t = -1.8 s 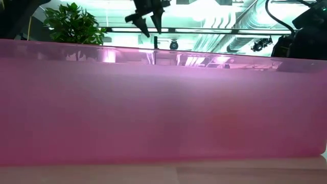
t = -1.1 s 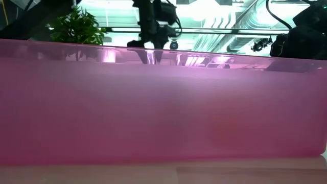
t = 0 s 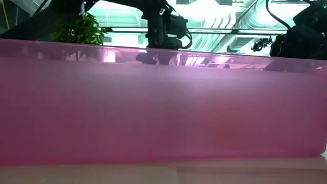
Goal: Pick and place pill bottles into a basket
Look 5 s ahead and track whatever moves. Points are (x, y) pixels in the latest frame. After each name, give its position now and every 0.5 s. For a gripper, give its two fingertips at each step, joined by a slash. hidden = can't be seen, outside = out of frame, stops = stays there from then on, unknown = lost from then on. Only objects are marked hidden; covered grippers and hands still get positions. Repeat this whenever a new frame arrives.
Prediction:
left gripper: (152, 78)/(163, 76) (154, 85)/(166, 83) (156, 92)/(167, 90) (157, 92)/(169, 90) (157, 104)/(169, 102) (158, 107)/(167, 105) (158, 107)/(167, 106) (162, 100)/(170, 98) (165, 76)/(173, 72) (158, 43)/(167, 37) (152, 10)/(161, 1)

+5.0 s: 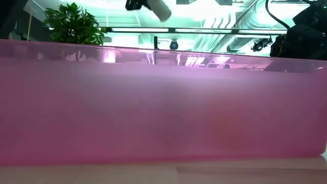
white pill bottle: (159, 8) hidden hidden hidden (213, 24) (221, 47) (220, 54) (196, 59) (192, 53) (172, 97) (165, 105)
left gripper: (152, 10)/(161, 1) outside outside outside (192, 26)/(216, 5) (200, 47)/(225, 27) (198, 53)/(225, 32) (176, 53)/(201, 40) (171, 46)/(192, 35) (158, 67)/(169, 66) (157, 70)/(172, 71)

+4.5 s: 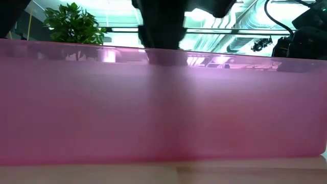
white pill bottle: (172, 97) (165, 105) (164, 106) (169, 107) stops
left gripper: (158, 67)/(169, 66) (157, 70)/(172, 71) (163, 62)/(178, 64) (187, 30)/(196, 32) (172, 29)/(175, 28) (159, 46)/(166, 41) (168, 57)/(176, 53) (174, 68)/(183, 64) (183, 70)/(192, 66) (181, 80)/(192, 75) (182, 82)/(193, 78)

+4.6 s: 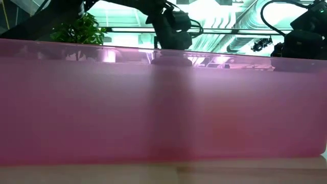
left gripper: (180, 82)/(191, 77) (182, 82)/(193, 78) (184, 83)/(195, 78) (186, 89)/(198, 84) (188, 99)/(200, 95) (189, 105)/(200, 101) (189, 108)/(200, 104) stops

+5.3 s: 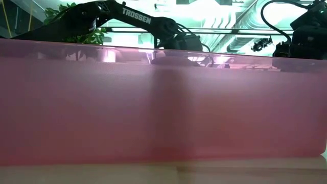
white pill bottle: hidden hidden hidden hidden (158, 36) hidden hidden hidden hidden (155, 4) (185, 11)
left gripper: (191, 109)/(198, 105) (191, 104)/(198, 101) (184, 87)/(192, 83) (170, 73)/(178, 69) (158, 45)/(165, 42) outside outside outside outside outside outside

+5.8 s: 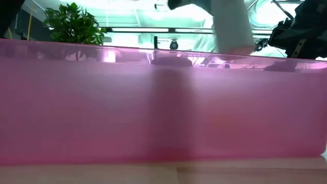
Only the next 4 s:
white pill bottle: (231, 21) (241, 57) (238, 83) (237, 92) hidden hidden hidden hidden hidden
left gripper: (217, 18)/(239, 0) (222, 45)/(247, 32) (219, 65)/(246, 58) (219, 72)/(245, 66) (226, 75)/(248, 69) outside outside outside (176, 33)/(188, 20)

